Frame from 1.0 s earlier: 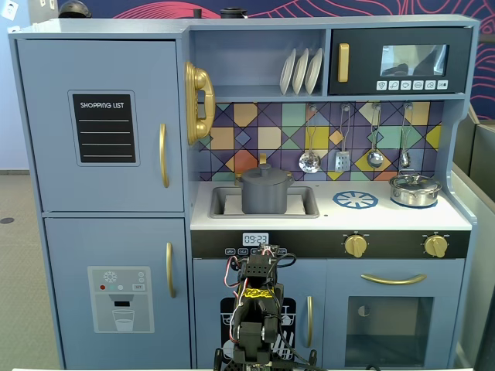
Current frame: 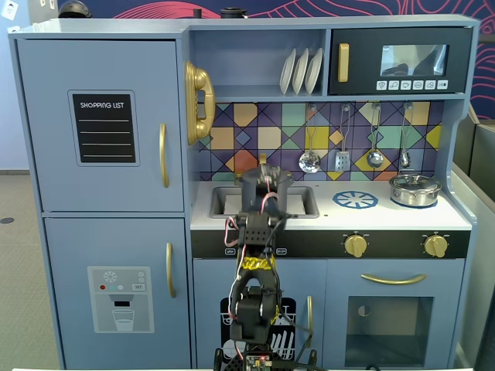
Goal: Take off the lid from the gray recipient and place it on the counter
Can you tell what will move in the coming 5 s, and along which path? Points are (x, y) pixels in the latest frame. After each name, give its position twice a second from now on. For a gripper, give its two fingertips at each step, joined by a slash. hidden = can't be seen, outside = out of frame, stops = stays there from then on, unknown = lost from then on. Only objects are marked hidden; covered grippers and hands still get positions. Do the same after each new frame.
gray pot lid: (265, 175) (265, 175) (265, 175) (265, 175) (262, 165) (325, 183) (343, 195) (349, 205) (353, 212) stops
black robot gripper: (273, 202)/(265, 202) (273, 187)/(262, 187) (274, 171)/(260, 172) (268, 169)/(261, 169) (266, 159)/(259, 159) (328, 177)/(322, 176) (346, 189)/(339, 187) (352, 199)/(346, 197) (353, 207)/(341, 199) (276, 254)/(268, 253) (265, 277)/(260, 277)

